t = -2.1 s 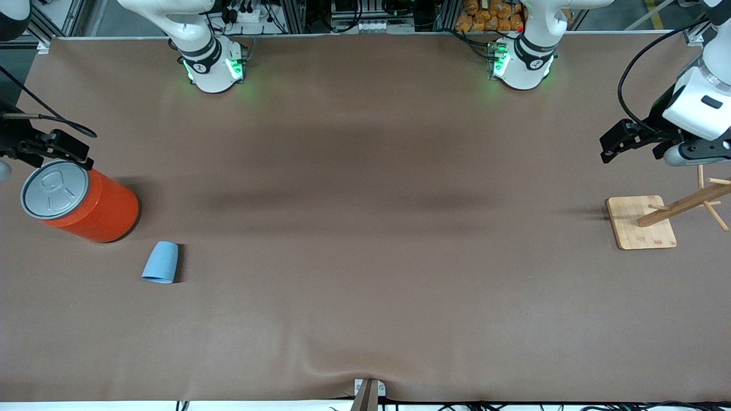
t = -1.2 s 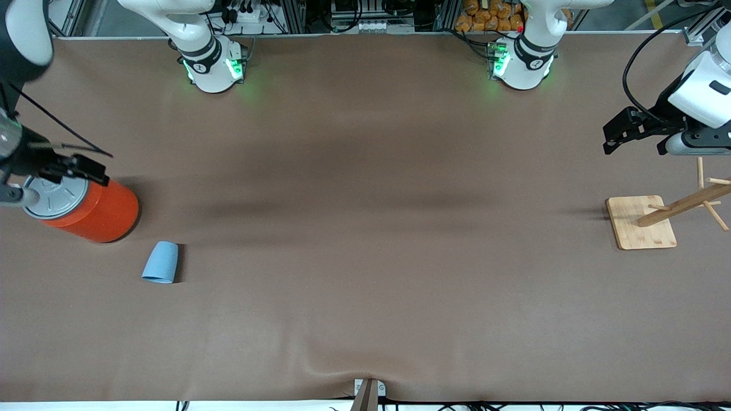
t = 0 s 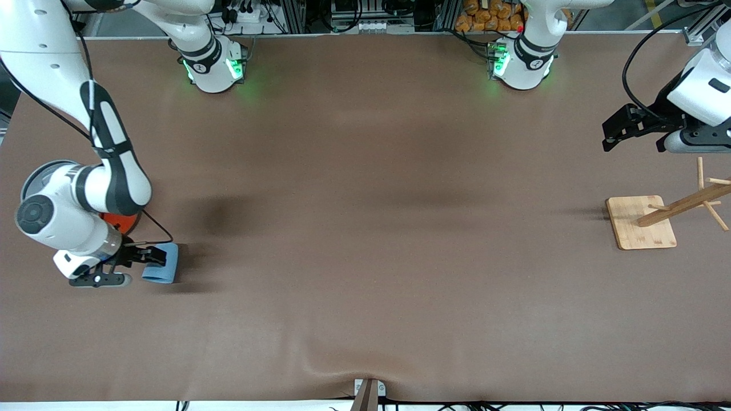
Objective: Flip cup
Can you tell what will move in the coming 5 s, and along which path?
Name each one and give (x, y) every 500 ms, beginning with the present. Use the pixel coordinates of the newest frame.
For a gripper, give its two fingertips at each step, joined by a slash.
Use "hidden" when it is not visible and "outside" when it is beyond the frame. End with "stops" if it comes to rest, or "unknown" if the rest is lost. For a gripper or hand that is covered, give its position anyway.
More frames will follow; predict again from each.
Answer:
light blue cup: (161, 263) (161, 263) (164, 266) (184, 269) (257, 262) (336, 228) (360, 217) stops
robot's left gripper: (606, 148)/(656, 148) (606, 149)/(655, 149) (608, 139)/(657, 139) (578, 140)/(623, 143) (516, 148)/(551, 155) (486, 165)/(517, 173) (463, 173)/(489, 179) (453, 173)/(475, 178) (439, 182)/(456, 183) (404, 200)/(417, 199) (399, 206)/(411, 205)
robot's right gripper: (131, 263)/(162, 262) (148, 262)/(178, 261) (150, 266)/(175, 266) (162, 274)/(188, 268) (250, 265)/(273, 248) (332, 236)/(344, 214) (362, 220)/(366, 197) (362, 221)/(368, 196) (297, 236)/(323, 213) (196, 237)/(232, 231) (143, 208)/(181, 209)

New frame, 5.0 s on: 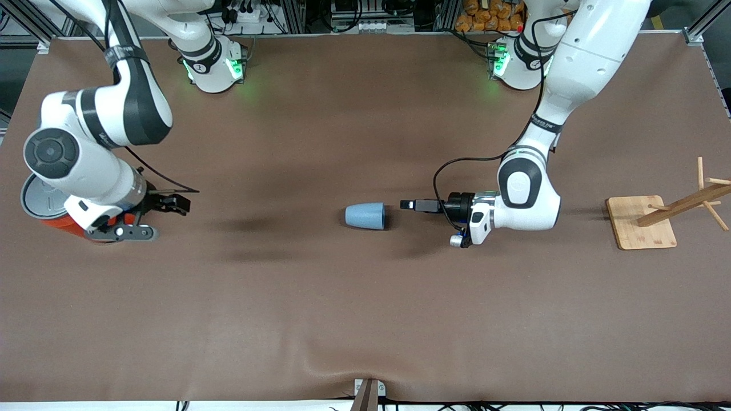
light blue cup: (365, 217) (365, 215) (365, 215) (366, 215) (376, 221) (409, 222) (440, 223) (471, 224) (495, 228) (508, 234) (522, 240)
robot's left gripper: (400, 205)/(412, 205) (384, 213)/(393, 211) (376, 217)/(384, 214) (367, 217)/(372, 215) (383, 223)/(384, 223) (469, 221)/(470, 222) (477, 222)/(478, 222) (477, 222)/(478, 222) (487, 223)/(488, 223) (492, 226)/(493, 226) (492, 226)/(493, 226)
robot's right gripper: (144, 210)/(182, 211) (94, 183)/(133, 187) (48, 164)/(94, 168) (28, 158)/(76, 162) (31, 157)/(79, 160) (45, 156)/(90, 161) (45, 159)/(90, 163) (49, 161)/(96, 166) (46, 161)/(89, 167) (38, 161)/(78, 167) (45, 157)/(86, 163)

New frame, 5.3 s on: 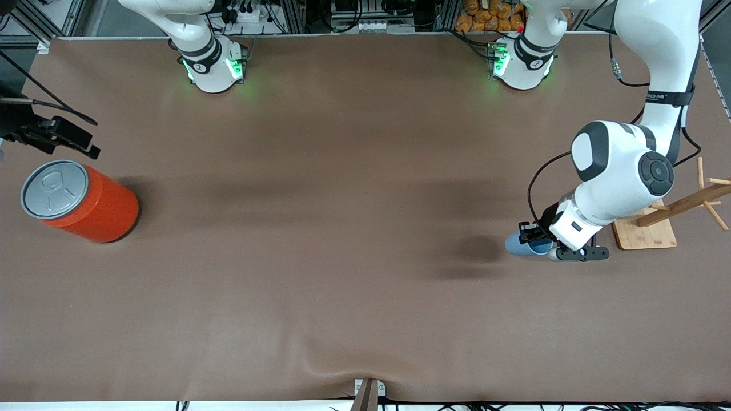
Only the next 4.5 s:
light blue cup: (529, 243) (543, 236) (548, 232) (546, 229) stops
robot's left gripper: (511, 236)/(512, 236) (523, 240)/(524, 240) (542, 231)/(544, 231) (539, 229)/(543, 229) (533, 230)/(559, 228) (546, 223)/(581, 220) (593, 199)/(636, 194) (601, 173)/(650, 168) (599, 166)/(649, 162) (595, 150)/(645, 147)

